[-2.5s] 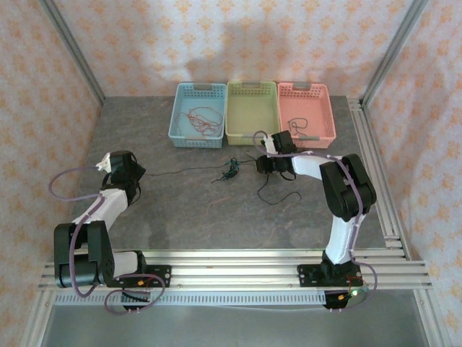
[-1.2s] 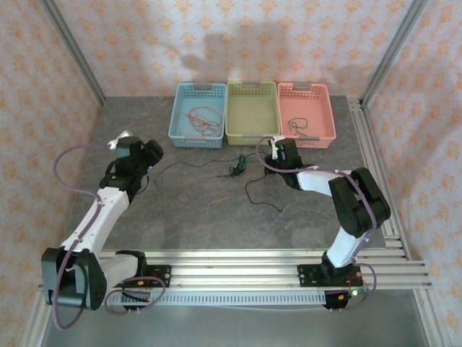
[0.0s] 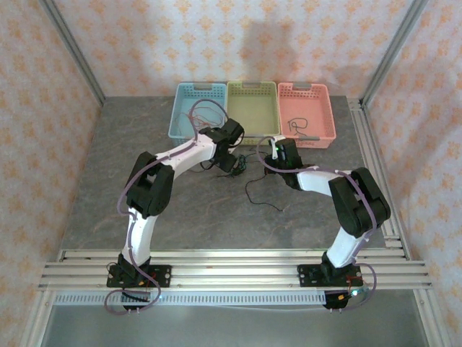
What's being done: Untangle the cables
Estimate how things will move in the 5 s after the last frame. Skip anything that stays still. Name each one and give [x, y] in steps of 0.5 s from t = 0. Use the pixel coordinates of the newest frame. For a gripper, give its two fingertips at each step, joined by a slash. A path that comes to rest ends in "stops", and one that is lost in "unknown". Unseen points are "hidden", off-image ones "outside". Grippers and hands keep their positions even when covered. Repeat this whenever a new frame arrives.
first black cable: [257, 181] [257, 181] [257, 181] [257, 181] [258, 181] [258, 181] [258, 181] [258, 181] [261, 179] [270, 174] [277, 170]
second black cable: [199, 169] [203, 169] [204, 169] [204, 169] [203, 171] [203, 172] [202, 173] [200, 175] [192, 175] [179, 175] [168, 176]
kinked black cable: [235, 169] [235, 169] [236, 169] [236, 168] [237, 168] [237, 168] [237, 168] [237, 168] [229, 165] [208, 158] [187, 153]
thin green cable: [241, 163] [242, 163] [242, 162] [243, 162] [243, 162] [243, 162] [243, 162] [243, 162] [233, 160] [208, 154] [184, 150]
robot's left gripper: [217, 158]/[227, 165] [218, 154]/[230, 163] [221, 157]/[230, 164] [224, 160]/[229, 164] [224, 164]/[224, 164] [213, 150]/[225, 156] [203, 153]/[214, 159] [212, 162]/[224, 166] [217, 166]/[227, 170] [207, 160]/[207, 160] [143, 158]/[143, 158]
robot's right gripper: [270, 158]/[270, 158] [270, 158]/[270, 158] [270, 158]/[270, 158] [270, 159]/[270, 159] [271, 158]/[271, 158] [272, 157]/[272, 157] [271, 157]/[271, 157] [271, 157]/[271, 157] [271, 157]/[271, 157] [275, 156]/[275, 156] [309, 154]/[309, 154]

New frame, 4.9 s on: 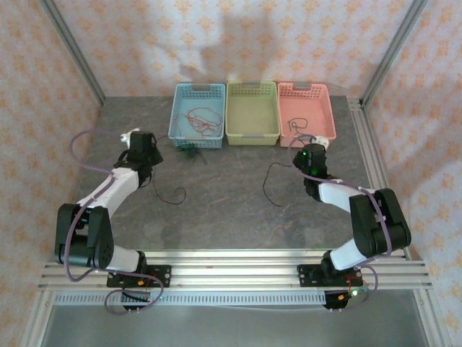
first black cable: [277, 171] [275, 170] [274, 165] [277, 142] [276, 115] [265, 93] [259, 97] [260, 106] stops
second black cable: [168, 176] [166, 178] [167, 178] [168, 177] [169, 176] [169, 176] [169, 176] [178, 177] [216, 178] [255, 178] [241, 181]
kinked black cable: [191, 152] [170, 159] [162, 162] [162, 162] [162, 162] [162, 162] [162, 162] [165, 163] [216, 176] [283, 192] [269, 188]
thin green cable: [188, 149] [172, 156] [165, 160] [165, 161] [165, 162] [165, 162] [165, 162] hidden hidden [279, 188] [265, 185]
robot's left gripper: [149, 153]/[149, 153] [147, 153]/[147, 153] [156, 149]/[156, 149] [158, 148]/[158, 148] [158, 148]/[158, 148] [158, 148]/[158, 148] [159, 148]/[159, 148] [162, 147]/[162, 147] [234, 150]/[234, 150] [224, 159]/[224, 159] [215, 163]/[215, 163]
robot's right gripper: [305, 152]/[305, 152] [304, 151]/[304, 151] [288, 144]/[288, 144] [296, 111]/[296, 111] [297, 90]/[297, 90] [281, 67]/[281, 67] [266, 79]/[270, 80] [267, 92]/[277, 93] [265, 143]/[274, 143] [274, 139]/[284, 139] [262, 139]/[272, 138]

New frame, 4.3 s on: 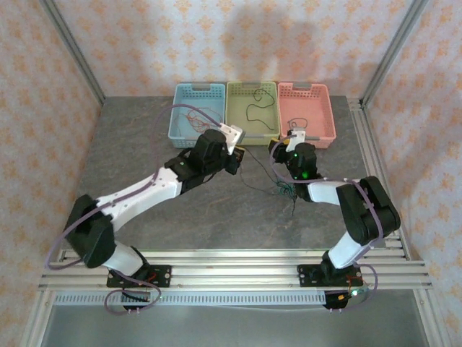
second black cable: [261, 176] [247, 180] [233, 184] [230, 184] [225, 182] [204, 172] [194, 170] [198, 174] [211, 179] [224, 181] [228, 188]
kinked black cable: [289, 194] [274, 190] [260, 186] [257, 185] [253, 179] [232, 157] [216, 161] [211, 162] [215, 166] [223, 172] [235, 174]
thin green cable: [284, 189] [270, 186] [256, 183] [253, 182] [250, 176] [231, 154] [215, 158] [209, 162] [212, 168] [220, 174] hidden
robot's left gripper: [242, 150]/[242, 150] [218, 165]/[218, 165] [213, 164]/[213, 164] [213, 163]/[213, 163] [212, 163]/[212, 163] [178, 154]/[179, 154] [182, 153]/[182, 153] [188, 157]/[188, 157] [212, 158]/[212, 158] [228, 157]/[228, 157] [239, 167]/[239, 167]
robot's right gripper: [273, 140]/[282, 139] [271, 139]/[282, 138] [257, 145]/[267, 144] [255, 160]/[264, 159] [259, 164]/[259, 164] [285, 146]/[285, 146] [292, 147]/[292, 147] [294, 142]/[304, 146] [234, 161]/[245, 154] [230, 169]/[239, 157] [231, 164]/[238, 156]

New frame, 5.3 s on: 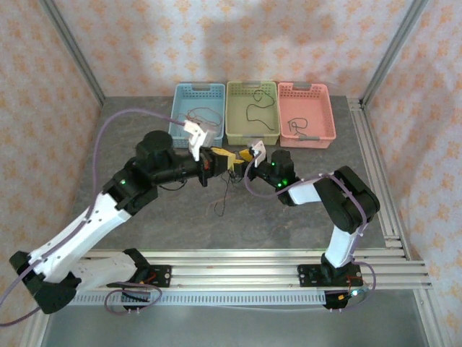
second black cable: [227, 185] [212, 166] [204, 129] [222, 105] [246, 107] [255, 112] [252, 117] stops
kinked black cable: [236, 176] [245, 176] stops
thin green cable: [238, 175] [250, 176] stops
robot's left gripper: [234, 156]/[234, 156] [203, 140]/[203, 140] [188, 94]/[188, 94] [204, 60]/[204, 60] [239, 43]/[239, 43] [249, 89]/[251, 88] [232, 94]/[252, 95] [202, 148]/[221, 147] [228, 162]/[241, 159] [232, 167]/[242, 165] [217, 165]/[232, 161]
robot's right gripper: [232, 161]/[239, 154] [241, 158]/[252, 152] [252, 153]/[265, 148] [263, 147]/[278, 145] [266, 145]/[281, 143] [266, 145]/[281, 143] [266, 145]/[281, 143] [243, 152]/[255, 147] [260, 150]/[273, 147] stops

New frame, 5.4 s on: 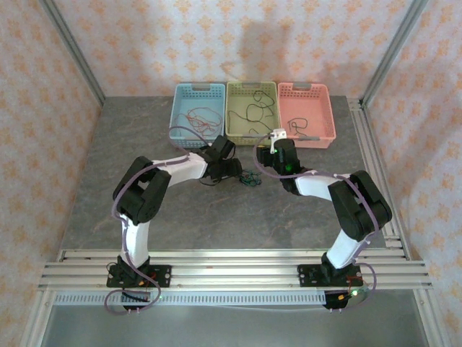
kinked black cable: [248, 178] [245, 173] [235, 174] [223, 179] [224, 177] [228, 173] [236, 166] [245, 158] [239, 157] [234, 157] [228, 158]
thin green cable: [252, 179] [247, 175] [237, 178] [226, 185] [227, 184] [231, 180] [239, 173] [247, 166] [241, 163] [235, 163] [232, 162]
robot's left gripper: [224, 174]/[238, 170] [236, 166]/[237, 166] [226, 148]/[226, 148] [215, 159]/[215, 159] [216, 156]/[216, 156] [217, 157]/[218, 157] [218, 157]/[218, 157] [214, 154]/[214, 154] [196, 152]/[196, 152] [188, 152]/[188, 152] [185, 150]/[185, 150]
robot's right gripper: [261, 147]/[275, 145] [261, 147]/[275, 145] [255, 152]/[269, 148] [233, 161]/[242, 152] [223, 172]/[230, 163] [225, 167]/[227, 165] [244, 153]/[244, 153] [269, 140]/[269, 140] [275, 140]/[275, 140] [269, 142]/[270, 142] [270, 139]/[278, 141]

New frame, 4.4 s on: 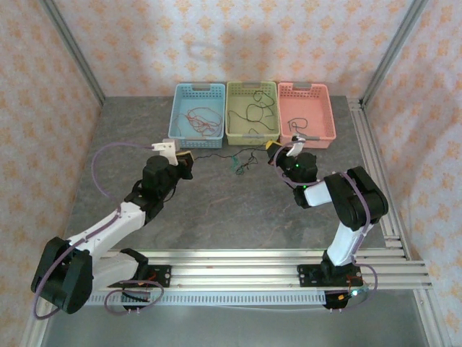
kinked black cable: [235, 157] [228, 158] [228, 159] [228, 160] [226, 159] [221, 155] [212, 152] [199, 149] [188, 151] [215, 113] [257, 100]
thin green cable: [235, 163] [232, 161] [233, 163] [235, 164] [239, 163] [244, 159] [247, 154] [245, 147] [274, 137] [277, 137] [279, 137]
robot's left gripper: [188, 152]/[188, 152] [184, 150]/[184, 150] [188, 152]/[188, 152] [187, 151]/[187, 151] [186, 151]/[186, 151] [184, 149]/[184, 149] [172, 148]/[172, 148] [161, 151]/[161, 151] [153, 153]/[153, 153] [166, 121]/[166, 121] [228, 85]/[229, 85]
robot's right gripper: [271, 142]/[271, 142] [273, 139]/[281, 141] [241, 153]/[250, 148] [230, 164]/[237, 157] [224, 166]/[233, 158] [236, 160]/[236, 160] [254, 151]/[254, 151] [264, 147]/[264, 147] [286, 144]/[286, 144] stops

